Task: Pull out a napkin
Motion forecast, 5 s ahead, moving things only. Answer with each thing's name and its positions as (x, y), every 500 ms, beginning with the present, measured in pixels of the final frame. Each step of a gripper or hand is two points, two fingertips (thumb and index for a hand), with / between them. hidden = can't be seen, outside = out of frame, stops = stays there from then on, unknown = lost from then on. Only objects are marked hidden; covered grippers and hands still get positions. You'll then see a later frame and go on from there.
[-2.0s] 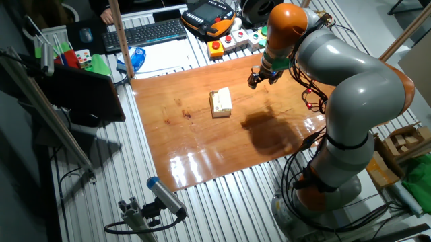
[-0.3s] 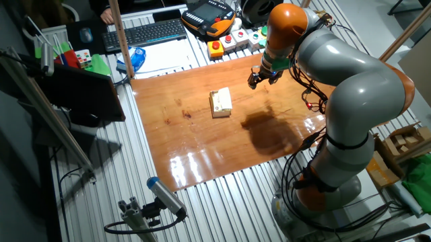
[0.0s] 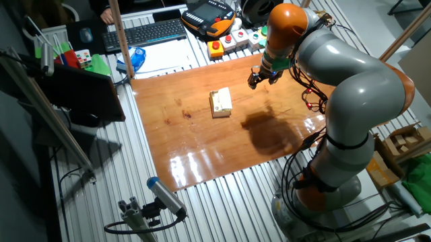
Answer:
gripper: (252, 87)/(269, 83) (255, 88)/(266, 83) (259, 87)/(262, 86) (261, 87)/(261, 87) (261, 87)/(261, 87) (260, 87)/(260, 87) (260, 87)/(260, 87) (259, 87)/(259, 87) (247, 83)/(253, 82) (234, 84)/(248, 81) (226, 87)/(243, 84)

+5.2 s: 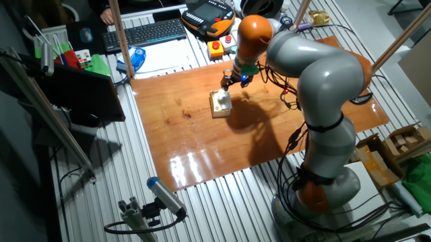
gripper: (225, 89)/(241, 86) (220, 92)/(236, 90) (217, 94)/(233, 92) (217, 95)/(231, 93) (220, 95)/(228, 94) (221, 94)/(227, 93) (222, 93)/(226, 92) (224, 92)/(224, 92) (224, 89)/(224, 89) (225, 86)/(225, 86) (226, 83)/(226, 83)

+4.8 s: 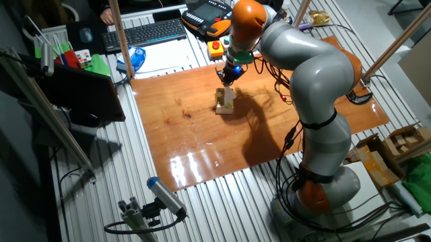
white napkin: (229, 95) (230, 91) (233, 89) (240, 87) stops
gripper: (225, 84)/(226, 84) (228, 81)/(228, 81) (231, 77)/(232, 77) (239, 73)/(240, 73) (240, 75)/(245, 72) (237, 76)/(249, 71) (239, 77)/(252, 71) stops

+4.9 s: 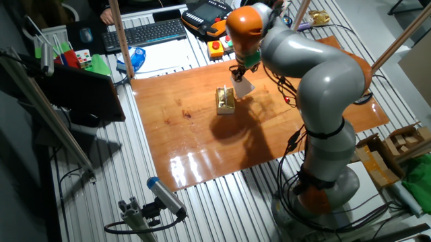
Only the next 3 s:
white napkin: (242, 87) (243, 86) (243, 85) (244, 84) (239, 87) (243, 95) (243, 95)
human hand: (113, 18)/(112, 24) (122, 21)/(121, 27) (168, 36)/(165, 44) (214, 52)/(210, 61) (231, 62)/(227, 75) (186, 37)/(184, 46) (139, 8)/(137, 13)
gripper: (239, 79)/(251, 71) (240, 78)/(253, 72) (241, 77)/(255, 71) (241, 77)/(255, 72) (238, 76)/(252, 70) (238, 76)/(251, 71) (232, 76)/(242, 73)

